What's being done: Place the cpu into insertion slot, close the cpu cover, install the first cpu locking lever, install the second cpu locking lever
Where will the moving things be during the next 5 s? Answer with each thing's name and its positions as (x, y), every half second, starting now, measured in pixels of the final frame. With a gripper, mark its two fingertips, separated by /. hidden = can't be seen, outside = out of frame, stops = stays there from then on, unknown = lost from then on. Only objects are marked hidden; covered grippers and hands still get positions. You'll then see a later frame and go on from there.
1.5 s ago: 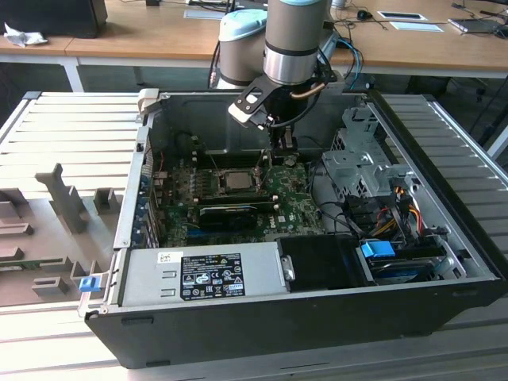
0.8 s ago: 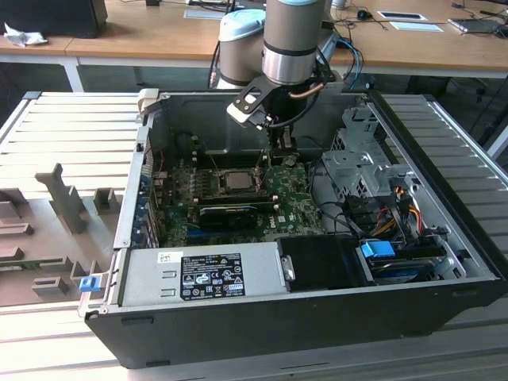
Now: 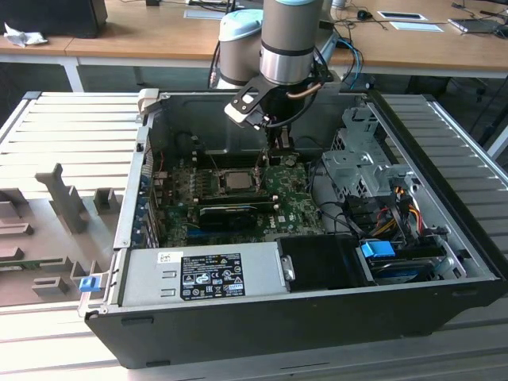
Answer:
metal cpu socket cover: (261, 169) (260, 169) (259, 169) (258, 169) (250, 173) (240, 180) stops
gripper: (277, 170)/(277, 170) (276, 170)/(276, 170) (274, 170)/(273, 170) (271, 170)/(271, 170) (269, 170)/(269, 170) (265, 171)/(265, 170) (261, 171)/(261, 171) (257, 172)/(257, 172) (251, 175)/(251, 175) (244, 176)/(244, 176) (242, 176)/(242, 176)

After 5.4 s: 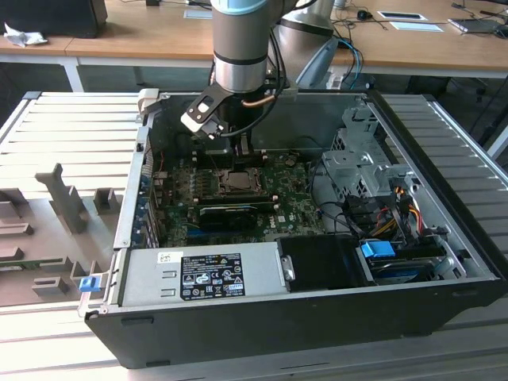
gripper: (242, 176)/(242, 176) (241, 176)/(241, 176) (241, 176)/(241, 176) (241, 175)/(241, 175) (241, 175)/(241, 175) (242, 175)/(241, 175) (242, 175)/(241, 174) (242, 174)/(241, 174) (242, 171)/(242, 171) (242, 166)/(242, 166) (242, 160)/(242, 160)

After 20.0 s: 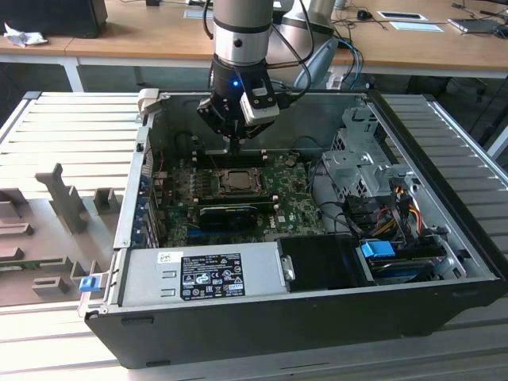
gripper: (237, 160)/(236, 160) (236, 160)/(236, 160) (234, 161)/(234, 161) (226, 162)/(226, 162) (226, 163)/(226, 163) (223, 163)/(223, 163) (218, 163)/(218, 163) (215, 164)/(215, 164) (211, 165)/(211, 165) (209, 165)/(208, 165) (206, 165)/(206, 165)

